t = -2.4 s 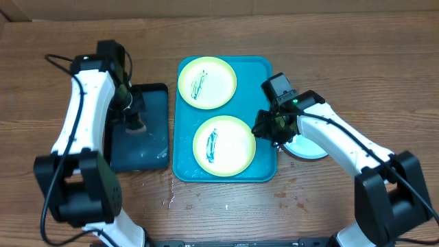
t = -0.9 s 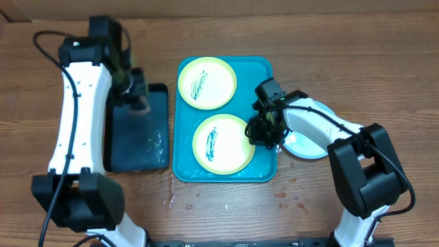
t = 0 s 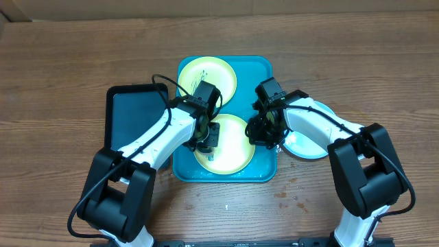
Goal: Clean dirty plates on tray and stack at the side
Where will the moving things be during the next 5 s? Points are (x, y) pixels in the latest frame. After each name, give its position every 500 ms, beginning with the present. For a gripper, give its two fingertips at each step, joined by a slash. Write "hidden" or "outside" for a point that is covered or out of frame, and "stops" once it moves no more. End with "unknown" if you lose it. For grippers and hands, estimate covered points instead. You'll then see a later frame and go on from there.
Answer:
green sponge: (206, 145) (215, 139) (218, 139) (208, 137) (227, 140) (214, 148) (216, 141) (220, 133) (211, 137) (211, 137) (237, 132)
robot's left gripper: (206, 142)/(206, 142) (218, 138)/(218, 138) (226, 144)/(226, 144) (202, 133)/(202, 133) (225, 138)/(225, 138) (213, 154)/(214, 154) (193, 128)/(193, 129) (233, 136)/(233, 136) (223, 146)/(223, 146) (201, 133)/(201, 133) (243, 134)/(243, 134)

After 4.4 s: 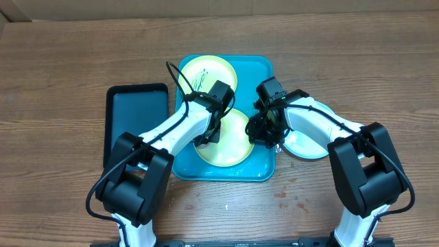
yellow plate: (223, 137) (223, 137) (223, 138) (223, 139) (218, 128) (213, 117) (209, 106) (151, 105) (118, 106) (120, 108) (122, 111)
green sponge: (203, 139) (241, 130) (221, 137) (197, 128) (179, 130) (160, 132) (142, 134) (142, 134) (142, 134) hidden hidden
robot's left gripper: (196, 136)/(197, 136) (243, 131)/(243, 131) (222, 138)/(222, 138) (194, 130)/(195, 129) (143, 107)/(143, 107) (131, 133)/(143, 129) (104, 89)/(127, 80) (78, 111)/(126, 96) (80, 123)/(127, 107) stops
robot's right gripper: (253, 143)/(254, 143) (253, 143)/(254, 143) (253, 143)/(254, 143) (253, 143)/(254, 143) (254, 144)/(254, 144) (257, 148)/(257, 148) (239, 100)/(239, 100) (166, 93)/(166, 93) (151, 102)/(151, 102) stops

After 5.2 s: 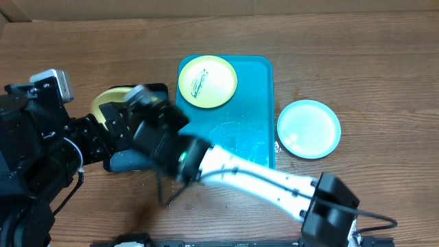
yellow plate: (123, 112) (241, 45) (324, 104) (316, 124) (309, 129) stops
yellow plate: (208, 82) (208, 82) (208, 82) (208, 82) (208, 82) (208, 82) (208, 82) (211, 108) (212, 120) (210, 130) (209, 135)
robot's left gripper: (80, 123)/(127, 108) (80, 123)/(128, 108) (80, 123)/(128, 108) (80, 123)/(127, 108) (80, 123)/(127, 108) (91, 126)/(135, 109) (102, 126)/(146, 116) (97, 132)/(144, 126) (97, 130)/(144, 124) (89, 136)/(136, 124) (117, 133)/(139, 123)
robot's right gripper: (166, 100)/(166, 100) (273, 64)/(273, 64) (354, 122)/(354, 122) (333, 127)/(343, 133) (293, 96)/(305, 98) (254, 76)/(267, 74) (228, 83)/(245, 81) (240, 100)/(240, 100) (253, 120)/(253, 120) (244, 126)/(252, 127) (259, 111)/(274, 111)

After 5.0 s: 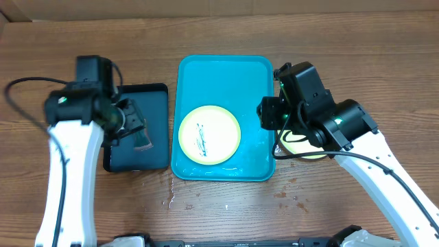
green sponge: (142, 134) (142, 136) (139, 133) (140, 137) (136, 118) (163, 96) (198, 112) (205, 118) (212, 124) (233, 142) (207, 142)
robot's left gripper: (117, 133)/(139, 123) (139, 137)/(148, 133) (137, 130)/(137, 129) (138, 139)/(138, 138) (134, 114)/(135, 114) (165, 97)/(165, 97) (202, 110)/(202, 110) (209, 137)/(209, 137) (192, 127)/(192, 127) (232, 149)/(232, 149) (195, 148)/(195, 148)
robot's right gripper: (259, 111)/(274, 111) (260, 116)/(275, 116) (260, 116)/(275, 116) (260, 116)/(275, 116) (251, 117)/(269, 118) (237, 130)/(252, 128) (242, 133)/(242, 133) (242, 134)/(242, 134) (242, 135)/(242, 135) stops

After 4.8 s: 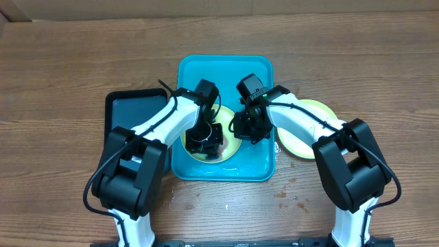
yellow plate: (211, 133) (210, 131) (211, 131) (212, 131) (212, 131) (205, 119) (149, 110) (118, 116) (117, 120) (120, 120) (143, 98)
green sponge: (214, 148) (196, 133) (212, 131) (188, 128) (152, 134) (146, 139) (146, 137) hidden hidden hidden (146, 137)
robot's left gripper: (212, 153)/(212, 153) (179, 133)/(180, 133) (222, 122)/(222, 122) (193, 137)/(193, 137) (143, 124)/(143, 124) (114, 137)/(144, 124) (72, 106)/(114, 82) (56, 129)/(102, 105) (58, 125)/(104, 101) stops
robot's right gripper: (241, 137)/(241, 137) (238, 138)/(238, 138) (241, 137)/(241, 137) (242, 137)/(242, 137) (242, 137)/(242, 137) (247, 134)/(247, 134) (174, 90)/(174, 90) (152, 100)/(152, 100) (147, 112)/(147, 112) (149, 110)/(149, 110) (170, 100)/(170, 100)

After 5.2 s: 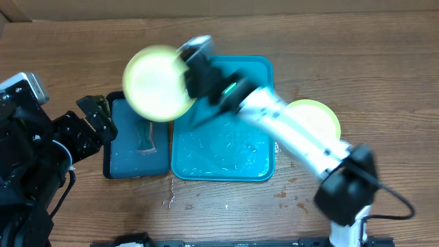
yellow plate: (159, 83) (222, 102) (284, 121) (309, 128) stops
robot's left gripper: (58, 125)/(104, 101) (58, 125)/(104, 101) (58, 125)/(104, 101) (58, 125)/(104, 101) (58, 125)/(104, 101) (58, 125)/(104, 101) (58, 125)/(104, 101) (58, 125)/(104, 101) (59, 127)/(105, 103) (78, 109)/(120, 96) (118, 144)/(151, 140)
robot's right gripper: (198, 76)/(198, 76) (365, 97)/(365, 97) (335, 139)/(339, 142) (308, 112)/(337, 123) (305, 148)/(337, 141) (327, 141)/(365, 134) (308, 142)/(341, 133) (304, 144)/(336, 137) stops

